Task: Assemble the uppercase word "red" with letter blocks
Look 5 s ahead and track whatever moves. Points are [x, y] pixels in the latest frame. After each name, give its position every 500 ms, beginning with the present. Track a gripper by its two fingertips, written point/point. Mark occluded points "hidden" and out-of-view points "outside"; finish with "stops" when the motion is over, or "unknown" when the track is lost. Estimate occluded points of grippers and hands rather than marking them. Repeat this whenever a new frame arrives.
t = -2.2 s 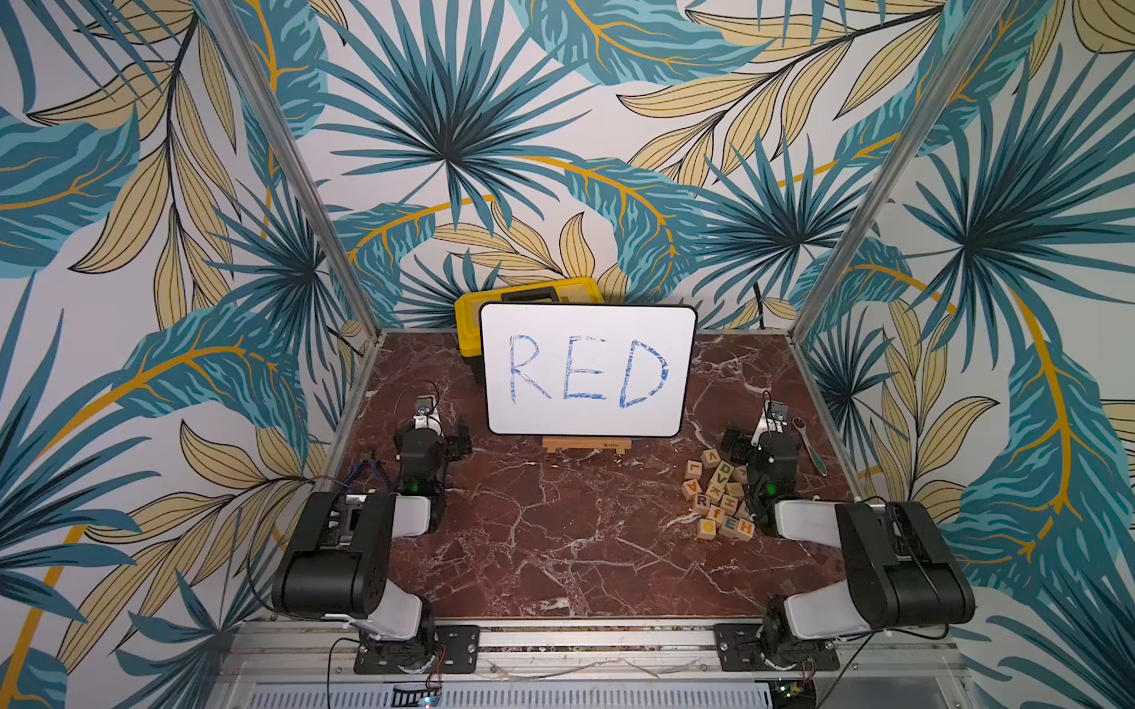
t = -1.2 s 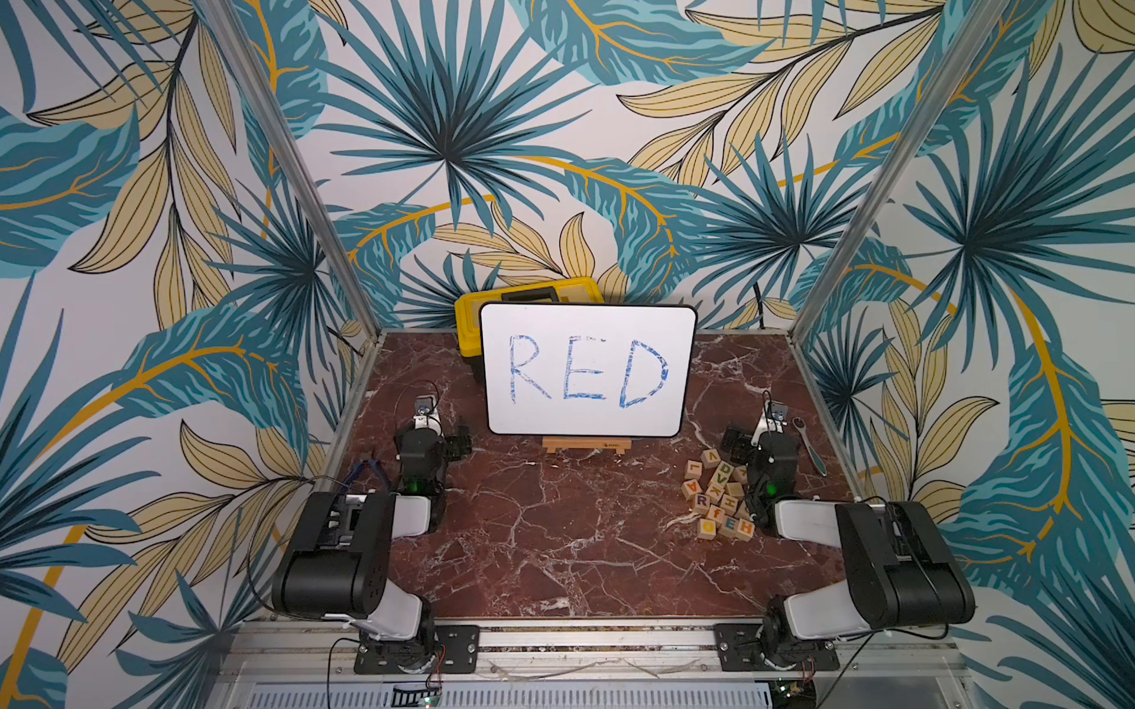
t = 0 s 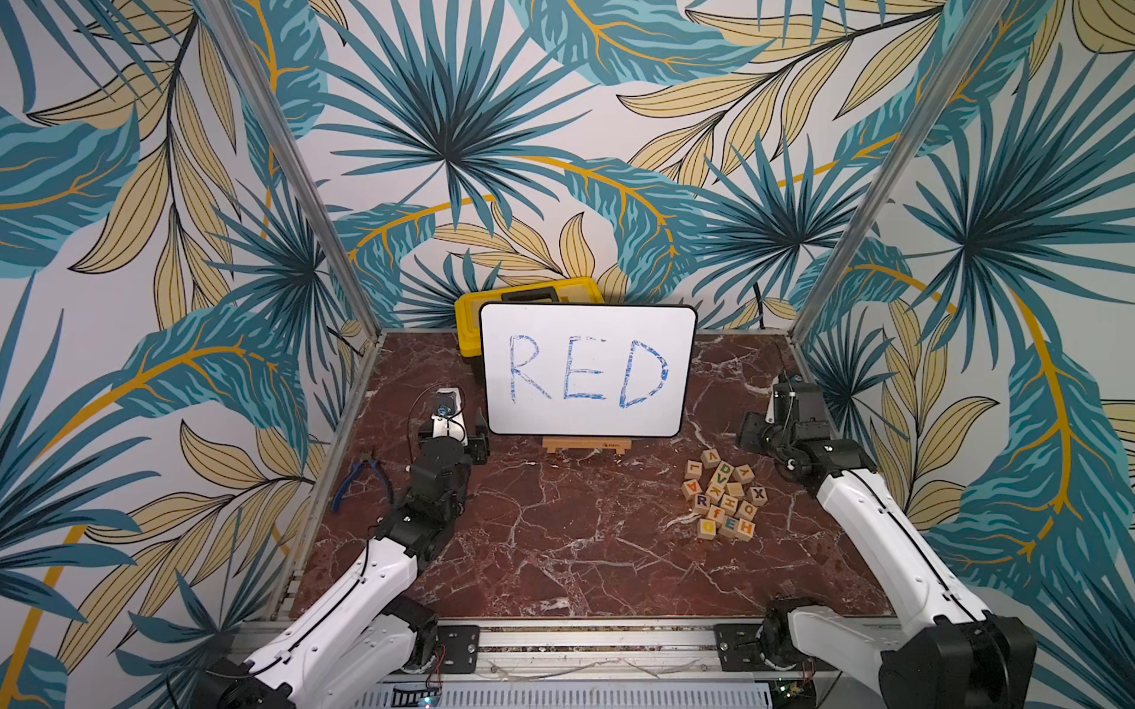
robot's left gripper: [444, 412]/[479, 410] [485, 421]/[519, 427] [506, 432]/[538, 441] [509, 439]/[541, 447] [507, 441]/[539, 448] [504, 440]/[536, 446] [505, 441]/[537, 446] [504, 441]/[536, 446] [505, 441]/[536, 446] [504, 441]/[536, 446] [481, 445]/[513, 446]
robot's right gripper: [740, 425]/[773, 433] [723, 466]/[754, 471] [712, 476]/[738, 479] [690, 478]/[715, 477] [697, 479]/[719, 481] [695, 492]/[714, 495] [693, 499]/[709, 502] [692, 499]/[709, 502] [694, 499]/[707, 501] [689, 483]/[703, 484] [647, 473]/[660, 473]

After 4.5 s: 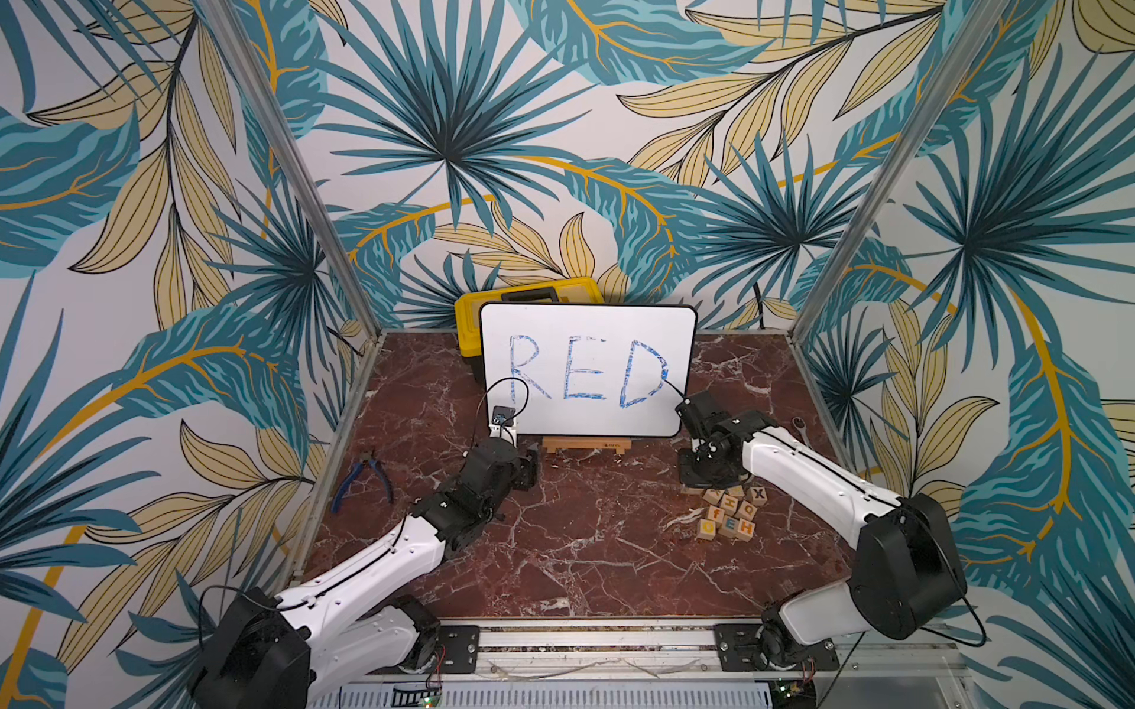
wooden letter block R: [695, 487] hidden hidden [555, 492] [542, 499] [533, 497] stops
robot's left gripper: [504, 440]/[535, 446] [478, 447]/[510, 447] [451, 458]/[481, 451] stops
robot's right gripper: [688, 480]/[701, 481] [642, 475]/[656, 474] [576, 485]/[589, 484] [548, 490]/[561, 489] [534, 494]/[548, 493] [526, 492]/[539, 492] [527, 496]/[540, 496] [526, 499]/[541, 499] [524, 500]/[543, 500] [524, 488]/[544, 489] [562, 479]/[582, 481]

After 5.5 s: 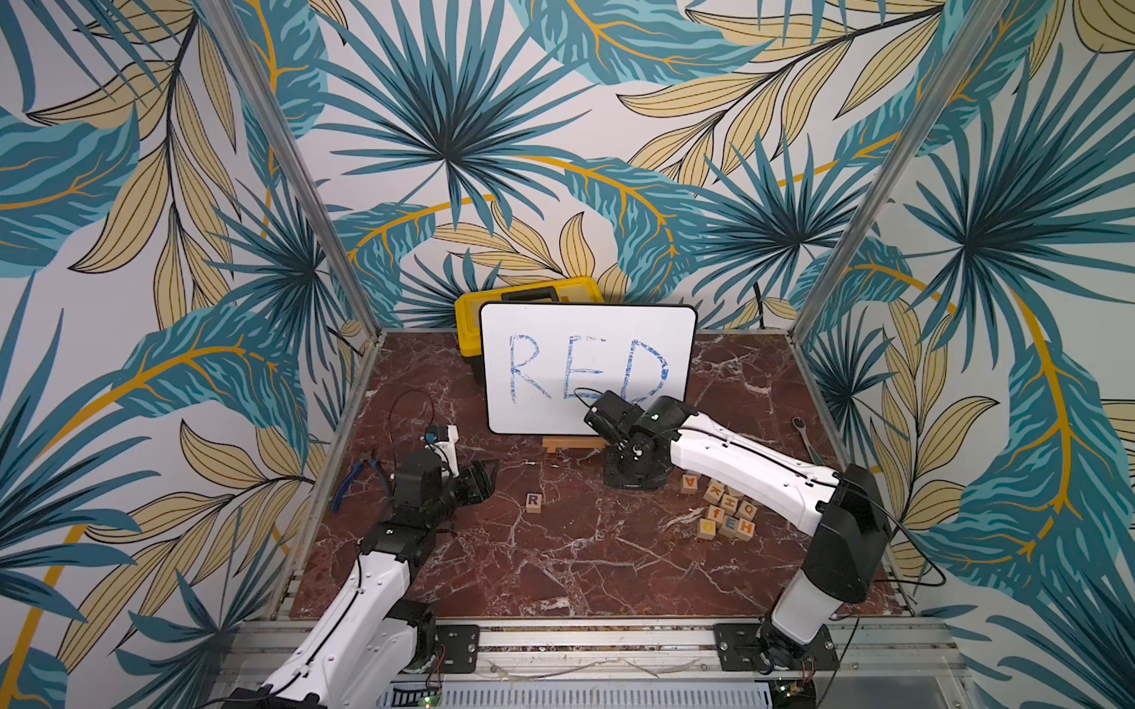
robot's left gripper: [474, 467]/[497, 462] [509, 488]/[532, 488] [531, 469]/[554, 474] [567, 449]/[589, 458] [576, 453]/[599, 463] stops
robot's right gripper: [614, 481]/[635, 482] [678, 489]/[699, 493] [709, 515]/[728, 521] [723, 526]/[740, 534] [727, 529]/[743, 538] [723, 524]/[738, 534] [723, 522]/[738, 532] [730, 522]/[747, 534] [723, 517]/[740, 527] stops

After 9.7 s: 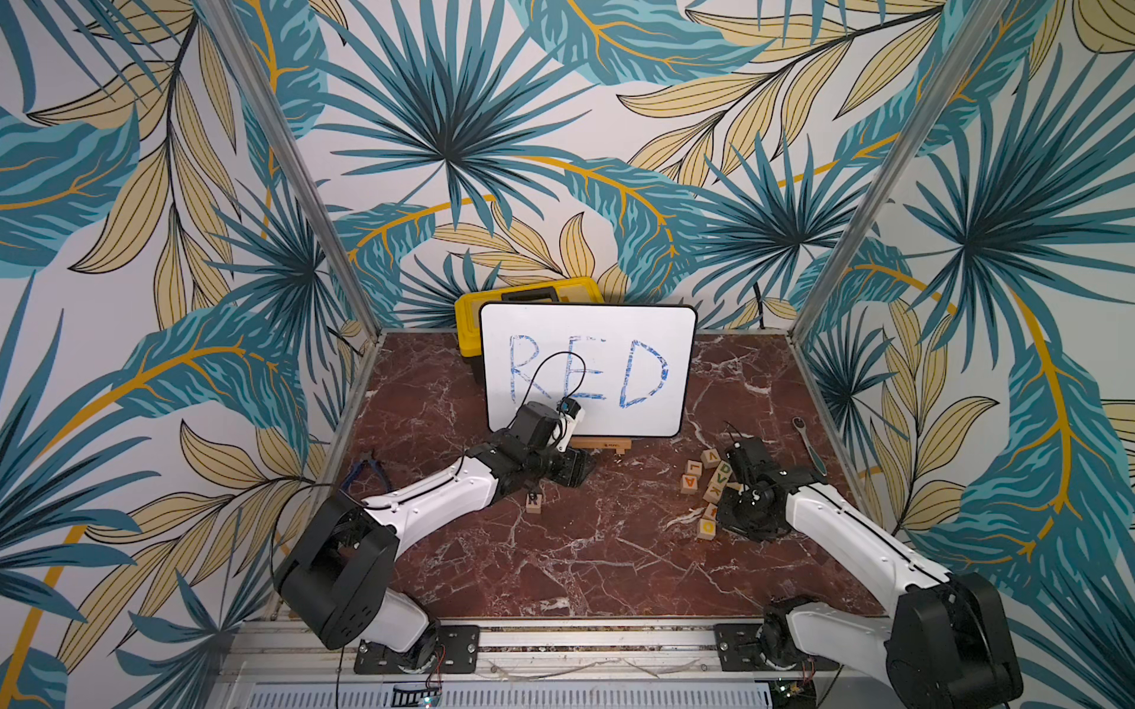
robot's left gripper: [572, 454]/[595, 464] [557, 444]/[580, 452] [519, 453]/[543, 456] [493, 444]/[518, 444] [486, 444]/[511, 443] stops
robot's right gripper: [725, 523]/[739, 529] [710, 500]/[724, 502] [643, 485]/[657, 484] [577, 498]/[590, 496] [573, 504]/[587, 504] [567, 506]/[580, 506] stops

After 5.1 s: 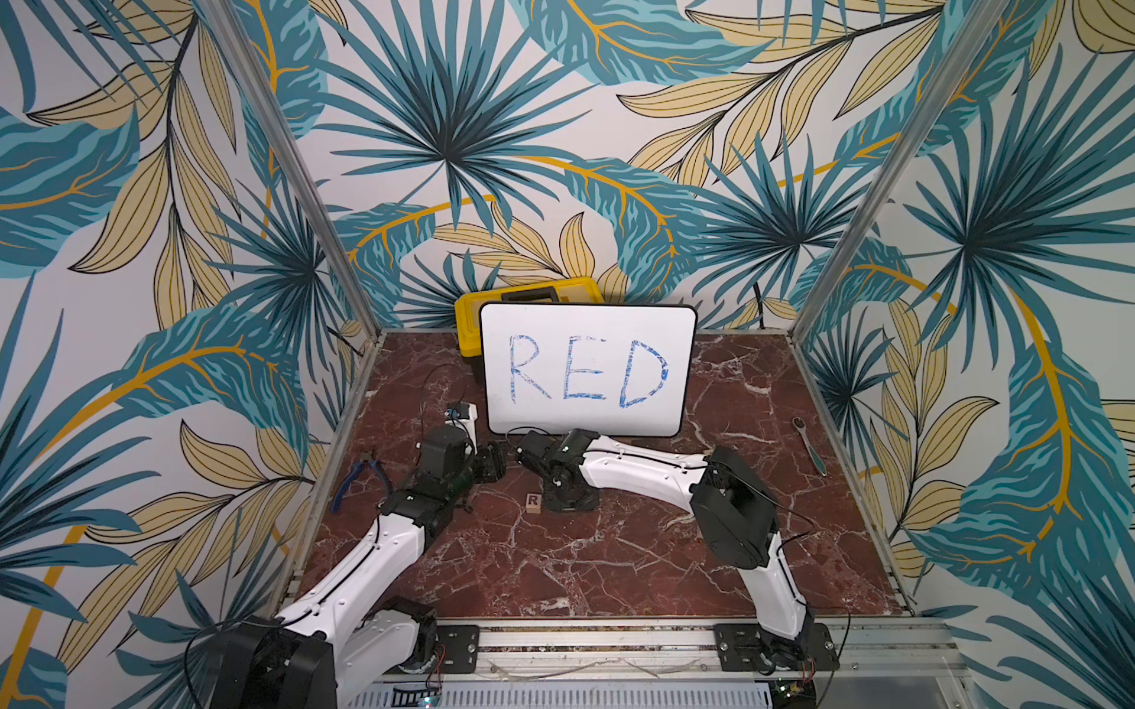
robot's left gripper: [481, 446]/[506, 444] [481, 446]/[506, 443] [481, 446]/[506, 443] [498, 451]/[523, 452] [541, 447]/[566, 455] [569, 449]/[593, 461] stops
robot's right gripper: [561, 505]/[579, 504] [561, 496]/[580, 495] [593, 459]/[612, 462] [676, 460]/[696, 464] [716, 487]/[731, 493] [730, 486]/[743, 494] [725, 469]/[736, 475] [722, 467]/[735, 473] stops

